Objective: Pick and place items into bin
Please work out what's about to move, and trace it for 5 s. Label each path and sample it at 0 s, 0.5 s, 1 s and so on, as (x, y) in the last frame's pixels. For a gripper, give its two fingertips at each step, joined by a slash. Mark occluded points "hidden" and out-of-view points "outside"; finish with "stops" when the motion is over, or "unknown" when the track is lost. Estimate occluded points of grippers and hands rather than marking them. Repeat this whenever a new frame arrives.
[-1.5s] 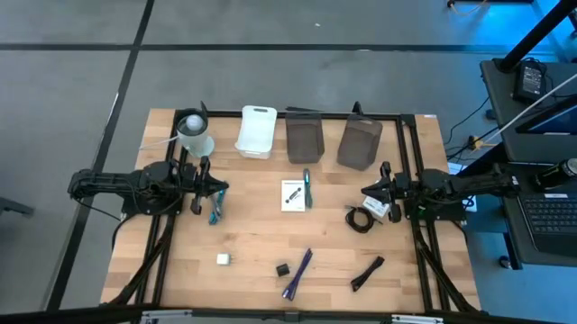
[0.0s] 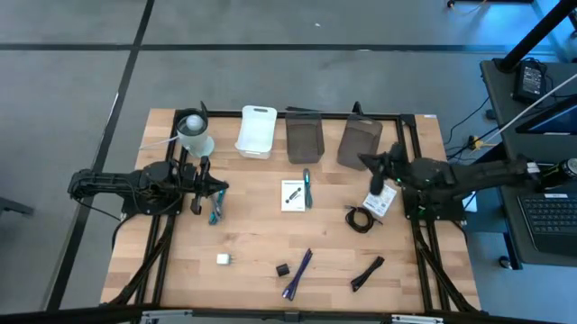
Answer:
coiled black cable: (361, 220) (361, 220) (361, 220) (361, 220) (361, 221) (358, 220) (348, 187) (362, 135) (362, 131) (358, 139) (359, 145)
robot's left gripper: (229, 186)/(229, 186) (229, 186)/(229, 186) (229, 186)/(229, 186) (229, 186)/(229, 186) (229, 186)/(229, 186) (229, 183)/(229, 183) (229, 176)/(229, 176) (229, 173)/(229, 173) (227, 166)/(227, 166) stops
robot's right gripper: (358, 156)/(358, 156) (353, 179)/(353, 179) (367, 213)/(368, 213) (364, 226)/(370, 227) (368, 226)/(377, 229) (363, 229)/(364, 229) (357, 181)/(358, 181) (370, 123)/(371, 123) (366, 133)/(366, 132) (361, 135)/(363, 133) (361, 136)/(364, 132)

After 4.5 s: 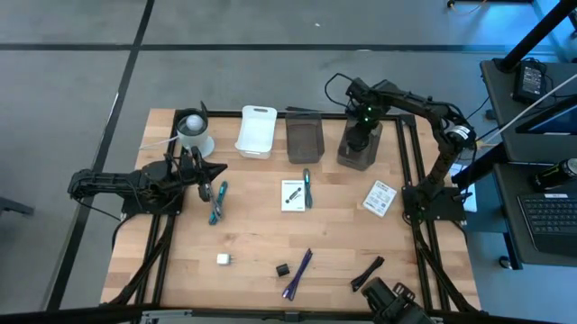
robot's left gripper: (227, 166)/(227, 166) (227, 166)/(227, 166) (227, 166)/(227, 166) (227, 165)/(227, 165) (227, 168)/(227, 168) (231, 179)/(231, 179) (247, 196)/(247, 196) (244, 216)/(244, 216) (238, 233)/(239, 239) (232, 233)/(234, 241) (228, 245)/(228, 254)
robot's right gripper: (361, 135)/(363, 133) (361, 136)/(364, 132) (366, 131)/(369, 129) (361, 143)/(362, 143) (337, 201)/(337, 201) (342, 212)/(342, 212) (349, 224)/(349, 224) (358, 229)/(358, 229) stops

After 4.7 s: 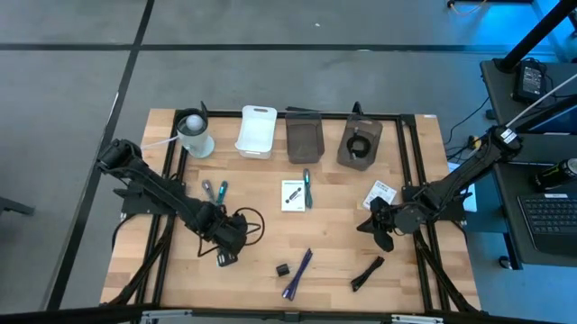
robot's left gripper: (231, 236)/(233, 245) (227, 252)/(226, 261) (227, 251)/(227, 266) (227, 253)/(226, 268) (226, 255)/(225, 266) (228, 258)/(228, 267) (258, 233)/(259, 242) (264, 156)/(267, 164) (254, 124)/(256, 131) (254, 130)/(255, 137) (255, 128)/(255, 137)
robot's right gripper: (358, 230)/(358, 230) (358, 229)/(358, 229) (358, 229)/(358, 228) (358, 229)/(358, 228) (358, 229)/(358, 228) (358, 229)/(358, 228) (358, 229)/(358, 228) (357, 228)/(357, 228) (350, 214)/(351, 214) (346, 202)/(346, 202) (345, 196)/(345, 196)

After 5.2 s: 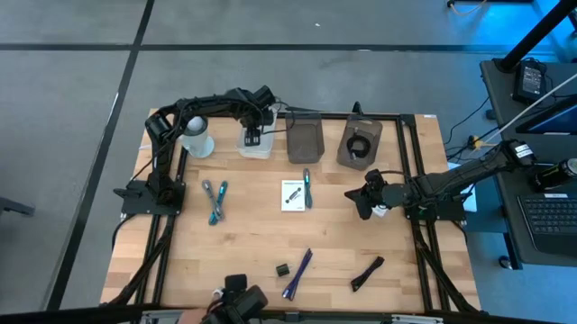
robot's left gripper: (256, 125)/(256, 134) (260, 120)/(262, 125) (276, 155)/(276, 155) (277, 190)/(277, 190) (254, 194)/(254, 194) (234, 192)/(234, 192) (231, 196)/(231, 196) (231, 193)/(231, 193) stops
robot's right gripper: (345, 195)/(345, 194) (345, 195)/(345, 195) (345, 195)/(345, 195) (345, 195)/(345, 195) (335, 185)/(335, 185) (317, 164)/(317, 164) (311, 178)/(316, 176) (307, 186)/(316, 182) (307, 192)/(316, 188) (310, 190)/(310, 190) (312, 188)/(313, 187)

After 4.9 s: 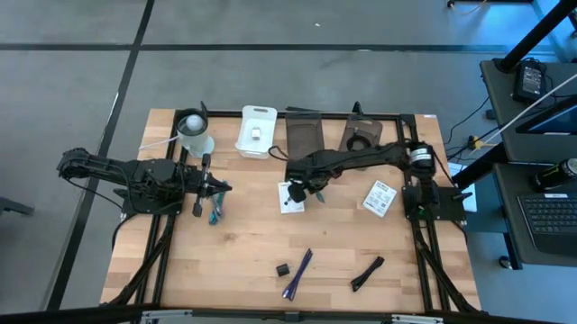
teal and grey utility knife: (314, 184) (323, 163) (355, 131) (356, 140) (357, 144) (358, 147) stops
robot's left gripper: (232, 189)/(232, 189) (232, 188)/(232, 188) (232, 187)/(232, 188) (232, 187)/(232, 188) (232, 187)/(232, 188) (232, 187)/(232, 188) (232, 187)/(232, 187) (233, 186)/(233, 186) (236, 184)/(236, 184) (248, 181)/(248, 181) (230, 176)/(230, 176)
robot's right gripper: (312, 189)/(313, 188) (322, 161)/(322, 161) (353, 123)/(354, 123) (353, 138)/(354, 138) (359, 147)/(360, 147) (358, 148)/(362, 148) (352, 135)/(356, 134) (336, 166)/(337, 165) (339, 211)/(339, 210) (342, 213)/(342, 212) (349, 213)/(349, 213)

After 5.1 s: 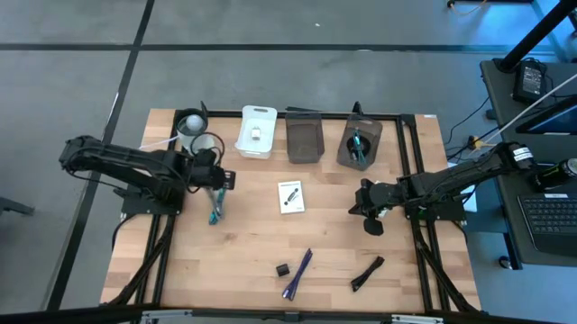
grey utility knife: (213, 200) (213, 200) (213, 200) (213, 199) (216, 197) (238, 177) (278, 163) (311, 158) stops
robot's left gripper: (224, 178)/(224, 178) (213, 182)/(218, 181) (204, 195)/(211, 193) (209, 197)/(215, 195) (212, 200)/(213, 199) (237, 173)/(238, 173) (288, 160)/(288, 161) (316, 156)/(316, 157) stops
robot's right gripper: (349, 213)/(349, 213) (349, 215)/(349, 215) (349, 215)/(349, 215) (349, 215)/(349, 215) (348, 215)/(348, 215) (344, 213)/(344, 213) (329, 186)/(329, 185) (323, 167)/(324, 161) (320, 156)/(324, 144) (315, 155)/(320, 143) (313, 149)/(314, 146)

